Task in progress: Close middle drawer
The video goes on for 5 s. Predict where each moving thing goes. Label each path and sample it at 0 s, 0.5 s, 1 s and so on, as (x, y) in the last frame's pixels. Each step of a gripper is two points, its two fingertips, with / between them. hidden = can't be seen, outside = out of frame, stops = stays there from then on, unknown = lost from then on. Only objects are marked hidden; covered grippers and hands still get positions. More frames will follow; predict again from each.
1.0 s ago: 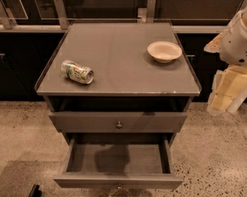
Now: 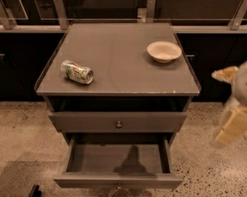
gray drawer with metal knob: (119, 162) (119, 162) (119, 162) (119, 162) (119, 162) (119, 162) (119, 162) (119, 161) (119, 160) (120, 155) (120, 149)
robot gripper: (212, 75)/(217, 143) (212, 117)/(202, 177) (202, 149)/(192, 193) (191, 170)/(185, 194) (182, 181)/(181, 187) (177, 180)/(176, 185) (171, 179)/(172, 183) (167, 180)/(168, 183) (166, 182)/(167, 185) (163, 176)/(164, 178) (161, 169)/(162, 171)

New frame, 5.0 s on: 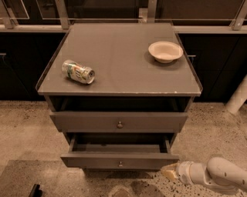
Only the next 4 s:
gray drawer with metal knob: (120, 149) (120, 144) (121, 142) (121, 140) stops
robot gripper: (161, 169)/(162, 171) (157, 154)/(158, 157) (154, 151)/(155, 154) (151, 148)/(152, 150) (150, 146)/(151, 149) (155, 151)/(156, 154) (161, 151)/(155, 158) (167, 149)/(152, 162) (173, 146)/(149, 166)

